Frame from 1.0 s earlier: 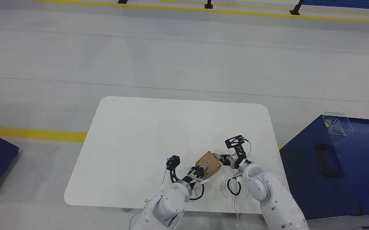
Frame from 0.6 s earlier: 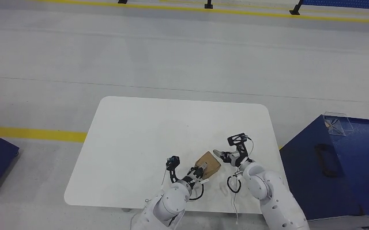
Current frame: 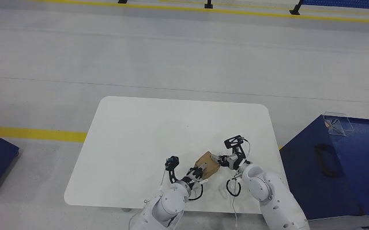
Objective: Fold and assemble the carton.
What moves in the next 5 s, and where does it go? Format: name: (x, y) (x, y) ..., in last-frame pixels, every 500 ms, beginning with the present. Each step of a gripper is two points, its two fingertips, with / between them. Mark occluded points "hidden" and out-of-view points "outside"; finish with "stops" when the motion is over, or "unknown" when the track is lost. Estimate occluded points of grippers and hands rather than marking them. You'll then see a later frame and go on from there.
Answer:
small brown cardboard carton: (208, 165) (208, 165) (208, 164) (208, 165) (209, 165) (212, 164) (208, 166) (202, 176) stops
robot's left gripper: (196, 171)/(206, 162) (194, 169)/(208, 158) (190, 158)/(219, 168) (184, 164)/(212, 181) (192, 162)/(215, 178) (200, 162)/(214, 169) (200, 170)/(207, 162) (180, 172)/(193, 153) (205, 165)/(220, 169) (211, 167)/(211, 167) (210, 165)/(210, 165)
robot's right gripper: (209, 156)/(233, 147) (211, 154)/(235, 147) (212, 150)/(236, 144) (201, 152)/(224, 144) (207, 153)/(229, 147) (219, 144)/(242, 142) (230, 141)/(253, 141) stops

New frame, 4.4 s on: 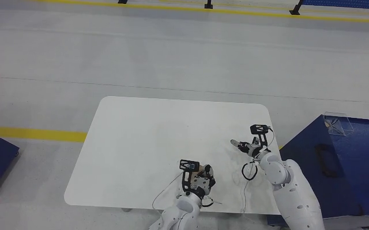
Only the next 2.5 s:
robot's left gripper: (212, 167)/(212, 167) (211, 165)/(211, 165) (209, 164)/(209, 164) (209, 155)/(210, 155) (196, 156)/(223, 159) (193, 157)/(225, 160)

